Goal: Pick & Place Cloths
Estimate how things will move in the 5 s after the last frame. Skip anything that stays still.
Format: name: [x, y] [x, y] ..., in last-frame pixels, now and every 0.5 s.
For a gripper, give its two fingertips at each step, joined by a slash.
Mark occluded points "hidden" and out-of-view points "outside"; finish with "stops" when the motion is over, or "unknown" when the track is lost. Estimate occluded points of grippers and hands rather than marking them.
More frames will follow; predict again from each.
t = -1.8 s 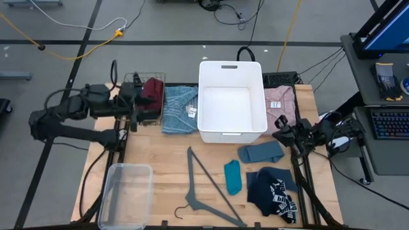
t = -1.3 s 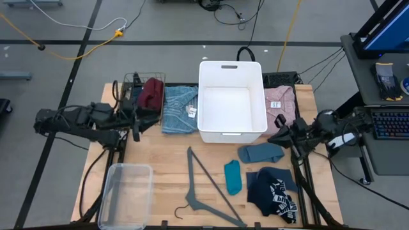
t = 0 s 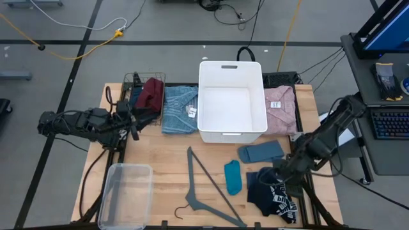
robot's right gripper: [287, 187]/[287, 187] [285, 191]/[286, 187] [284, 186]/[284, 181] [281, 188]/[281, 184] [281, 188]/[281, 183] [281, 187]/[281, 183] [279, 183]/[279, 179] [277, 183]/[277, 182] [273, 179]/[273, 179] [271, 181]/[271, 181] [268, 182]/[268, 182]

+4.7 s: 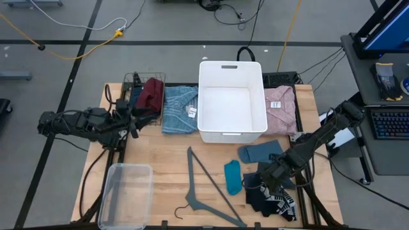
navy underwear with white lettering: [270, 197] [268, 197] [259, 195] [237, 184] [220, 173] [203, 162] [193, 156] [194, 157] [195, 158] [203, 156] [195, 157]
teal sock: [233, 177] [233, 177] [232, 177] [230, 175] [228, 173] [226, 171] stops
robot's left gripper: [153, 109]/[155, 116] [157, 110]/[157, 118] [174, 118]/[172, 127] [178, 123]/[175, 133] [165, 121]/[160, 135] [182, 127]/[178, 144] [197, 136]/[193, 153] [202, 131]/[199, 147] [202, 139]/[196, 155] [204, 134]/[199, 150] [203, 137]/[203, 138]
robot's right gripper: [270, 182]/[270, 182] [265, 181]/[265, 181] [257, 180]/[257, 180] [240, 169]/[240, 169] [231, 143]/[231, 143] [214, 133]/[214, 133] [206, 137]/[206, 137] [204, 143]/[204, 143] [200, 141]/[200, 141] [194, 142]/[194, 142] [195, 143]/[195, 143]

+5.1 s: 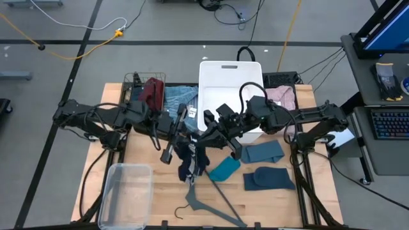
navy underwear with white lettering: [192, 157] [194, 148] [174, 123] [153, 97] [138, 80] [136, 81] [140, 92] [142, 101] [142, 104] stops
robot's left gripper: [203, 138]/[203, 139] [190, 134]/[190, 134] [162, 106]/[162, 106] [147, 69]/[147, 69] [126, 40]/[126, 40] [133, 45]/[133, 45] [139, 59]/[139, 59] [151, 80]/[151, 80] [151, 96]/[151, 96] [151, 96]/[156, 99] [148, 85]/[157, 91]
robot's right gripper: [197, 147]/[197, 147] [207, 169]/[204, 165] [210, 168]/[209, 168] [220, 155]/[220, 155] [232, 143]/[232, 143] [240, 139]/[240, 139] [248, 135]/[248, 135] stops

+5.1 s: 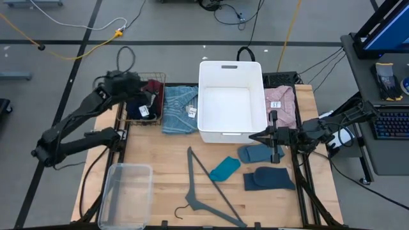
robot's left gripper: [148, 83]/[157, 89] [154, 81]/[157, 91] [160, 93]/[159, 103] [160, 93]/[160, 103] [160, 92]/[161, 102] [161, 96]/[161, 107] [161, 97]/[161, 109] [161, 98]/[161, 110] [161, 98]/[161, 110] [161, 99]/[161, 110] [162, 112]/[158, 119]
robot's right gripper: [249, 137]/[249, 137] [248, 137]/[248, 136] [245, 142]/[245, 142] [235, 158]/[235, 158] [236, 161]/[235, 157] [239, 172]/[237, 165] [238, 175]/[235, 169] [236, 174]/[234, 168] [236, 170]/[234, 165] [235, 169]/[235, 169] [230, 167]/[230, 167]

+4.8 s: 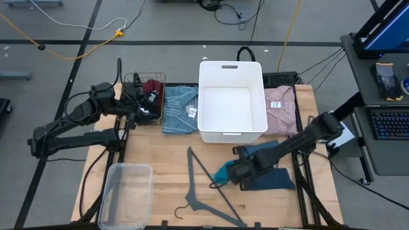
teal sock: [224, 172] [213, 160] [197, 135] [195, 129] [195, 128] [193, 128] [186, 140] [164, 154] [143, 164] [128, 173] [124, 187]
robot's left gripper: [162, 107]/[160, 116] [161, 114]/[154, 121] [173, 119]/[164, 126] [190, 118]/[183, 126] [198, 123]/[192, 130] [197, 126]/[197, 127] [192, 144]/[192, 144] [174, 164]/[174, 164] [154, 165]/[154, 165] [135, 175]/[135, 175] [136, 187]/[136, 187]
robot's right gripper: [234, 169]/[234, 169] [217, 158]/[217, 158] [203, 130]/[203, 130] [200, 125]/[200, 125] [200, 118]/[200, 118] [200, 122]/[200, 121] [208, 120]/[208, 116] [220, 114]/[222, 111] [232, 122]/[235, 117] [242, 130]/[244, 125] [241, 127]/[242, 122]

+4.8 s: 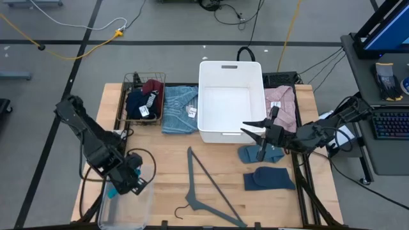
teal sock: [123, 183] [125, 193] [127, 200] [127, 201] [130, 202] [138, 203] stops
robot's left gripper: [134, 184]/[134, 184] [140, 189]/[140, 189] [135, 194]/[135, 194] [133, 196]/[133, 196] [134, 193]/[136, 195] [135, 189]/[140, 192] [150, 164]/[151, 165] [159, 144]/[159, 144] [163, 137]/[164, 138] stops
robot's right gripper: [241, 128]/[242, 123] [241, 128]/[242, 123] [241, 128]/[242, 123] [241, 128]/[242, 123] [241, 128]/[242, 123] [241, 128]/[242, 123] [244, 142]/[245, 137] [250, 154]/[251, 149] [276, 156]/[279, 154] [276, 153]/[280, 150] [273, 157]/[281, 154]

